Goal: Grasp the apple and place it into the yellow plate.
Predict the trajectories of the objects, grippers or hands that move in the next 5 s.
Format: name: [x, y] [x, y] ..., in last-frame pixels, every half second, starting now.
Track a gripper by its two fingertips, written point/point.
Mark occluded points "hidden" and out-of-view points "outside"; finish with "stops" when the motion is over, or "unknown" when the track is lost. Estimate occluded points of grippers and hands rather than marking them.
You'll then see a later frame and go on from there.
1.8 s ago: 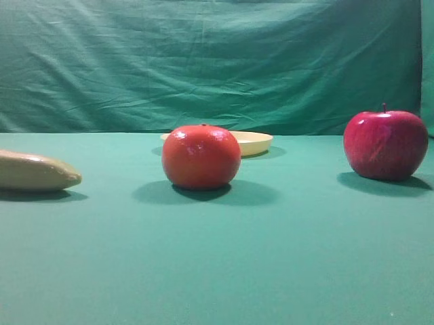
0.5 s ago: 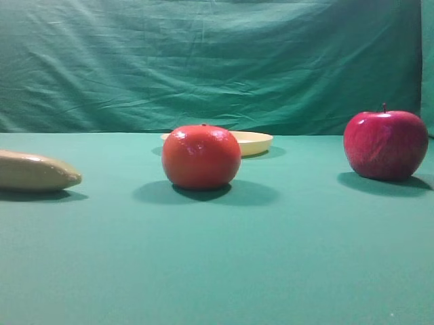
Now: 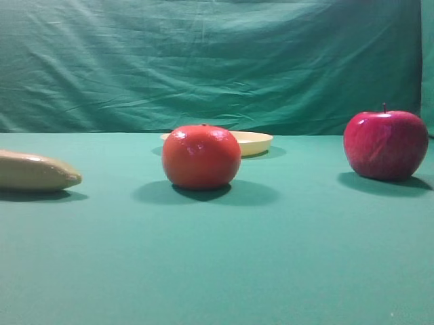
red apple: [386, 146] [386, 146] [386, 146] [386, 146] [386, 146] [386, 146] [388, 145] [376, 122] [303, 74] [237, 90] [221, 117]
black robot gripper: outside outside outside outside outside [390, 62]/[432, 64] [362, 115]/[427, 110] [349, 122]/[410, 111] [280, 73]/[332, 68] [218, 91]/[260, 85] [200, 118]/[242, 111]

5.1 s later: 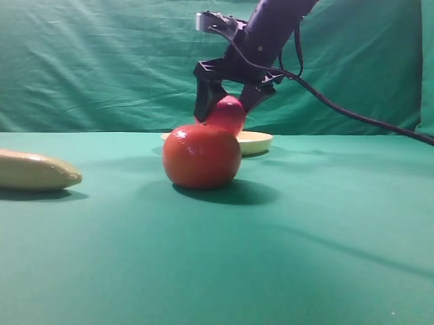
red apple: [221, 118] [211, 123] [218, 124] stops
black robot gripper: [200, 120]/[242, 112] [198, 77]/[241, 76] outside outside outside outside outside outside outside outside outside

